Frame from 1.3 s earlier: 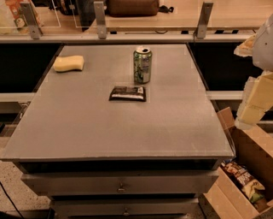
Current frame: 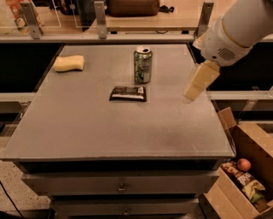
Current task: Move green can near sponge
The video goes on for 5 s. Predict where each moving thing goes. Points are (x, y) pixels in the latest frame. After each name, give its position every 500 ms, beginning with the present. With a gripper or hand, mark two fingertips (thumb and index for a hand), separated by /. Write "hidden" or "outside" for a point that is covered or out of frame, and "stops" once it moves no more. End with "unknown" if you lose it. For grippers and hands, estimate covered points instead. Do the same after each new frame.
green soda can: (142, 65) (142, 65) (142, 65) (142, 65) (142, 65) (142, 65) (142, 65) (142, 64) (134, 58) (122, 53) (105, 47)
brown chip bag: (242, 178) (246, 186) (249, 189) (246, 188) (249, 191) (249, 191) hidden hidden hidden hidden hidden
robot gripper: (186, 100)/(194, 44) (152, 92)/(164, 43) (141, 90)/(153, 42) (141, 88)/(154, 43) (142, 83)/(154, 44) (143, 80)/(153, 46) (141, 75)/(148, 48) (138, 69)/(141, 52) (129, 62)/(130, 51) (118, 57)/(118, 45) (101, 51)/(102, 40)
human hand on the right: outside outside (229, 171)/(226, 174) (240, 179)/(237, 185) outside outside outside outside outside outside outside

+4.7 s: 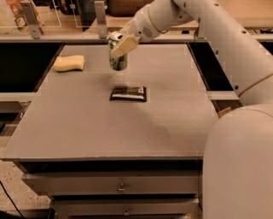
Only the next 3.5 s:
green soda can: (118, 51) (101, 48) (89, 50) (84, 56) (84, 61) stops
robot gripper: (114, 55)/(114, 43) (96, 52)/(97, 41) (84, 53)/(85, 42) (79, 59)/(81, 47) (79, 63)/(81, 52) (79, 65)/(82, 51) (80, 68)/(85, 47) (87, 69)/(94, 44)

